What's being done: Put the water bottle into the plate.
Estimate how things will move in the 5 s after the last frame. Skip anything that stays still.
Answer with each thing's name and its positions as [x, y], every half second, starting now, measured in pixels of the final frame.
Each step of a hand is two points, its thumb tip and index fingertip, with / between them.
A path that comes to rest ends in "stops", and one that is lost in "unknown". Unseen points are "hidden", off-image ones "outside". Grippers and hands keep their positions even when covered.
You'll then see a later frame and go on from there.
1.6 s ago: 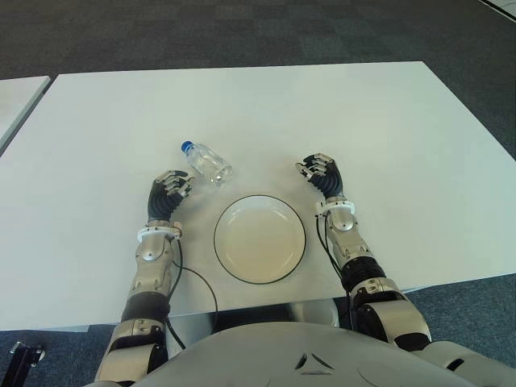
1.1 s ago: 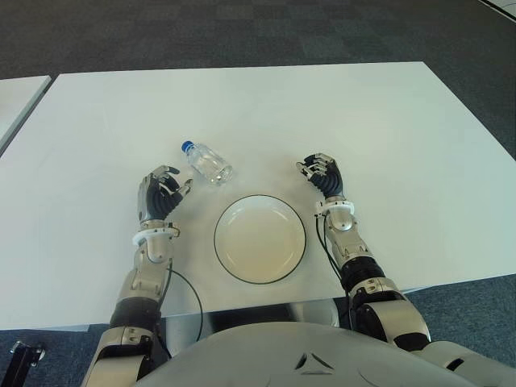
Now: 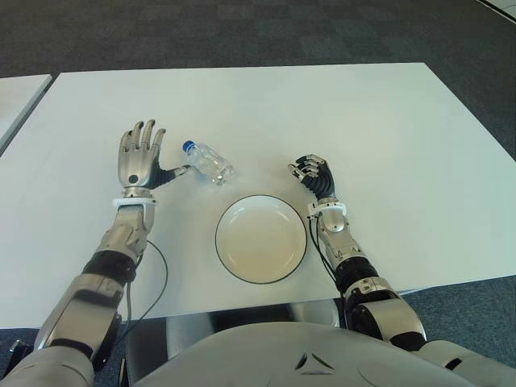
clear water bottle with blue cap: [208, 163] [208, 162] [208, 160] [210, 156] [212, 150] stops
left robot hand: [190, 167]/[164, 130] [197, 165]/[175, 128] [203, 166]/[184, 130] [200, 171]/[187, 137] [190, 166]/[186, 132] [186, 171]/[192, 134] [187, 167]/[198, 129] [190, 160]/[205, 121] [199, 160]/[215, 123] [205, 160]/[219, 125] [204, 164]/[215, 131]

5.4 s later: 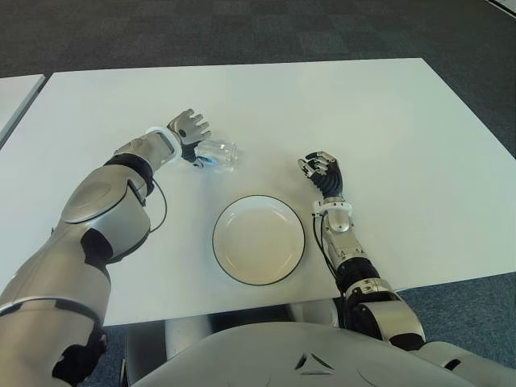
clear water bottle with blue cap: [210, 152] [207, 157] [207, 157] [207, 157] [208, 156] [205, 155] [205, 154] [208, 152] [207, 143] [209, 117] [221, 103]
left robot hand: [202, 167]/[211, 135] [200, 175]/[206, 139] [201, 175]/[206, 139] [202, 175]/[205, 139] [203, 173]/[208, 141] [203, 173]/[207, 140] [203, 173]/[206, 139] [206, 169]/[205, 137] [208, 160]/[203, 128] [207, 137]/[203, 102] [218, 124]/[217, 85]

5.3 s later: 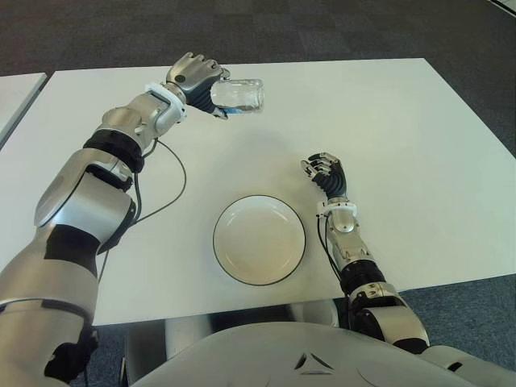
clear water bottle with blue cap: [231, 96] [254, 149] [260, 210] [258, 227] [258, 239] [266, 238] [268, 237] [271, 236] [273, 234] [274, 232] [276, 231]
left robot hand: [227, 118]/[228, 77] [244, 167]/[258, 131] [242, 218]/[269, 189] [239, 234]/[270, 207] [239, 243]/[271, 218] [248, 241]/[282, 217] [250, 239]/[296, 217] [251, 237]/[295, 213] [263, 224]/[307, 193] [274, 212]/[319, 173] [282, 195]/[322, 146]

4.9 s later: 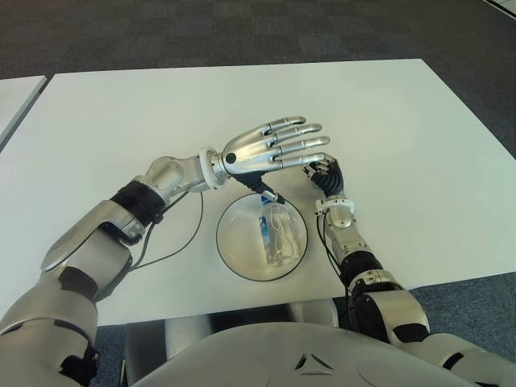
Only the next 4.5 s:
left robot hand: [284, 202]/[329, 157] [275, 167]/[293, 103] [267, 132]/[258, 48] [245, 126]/[227, 58] [220, 128]/[196, 83] [204, 135]/[177, 96] [201, 150]/[179, 118] [201, 163]/[181, 138] [203, 172]/[188, 153] [207, 177]/[194, 162]

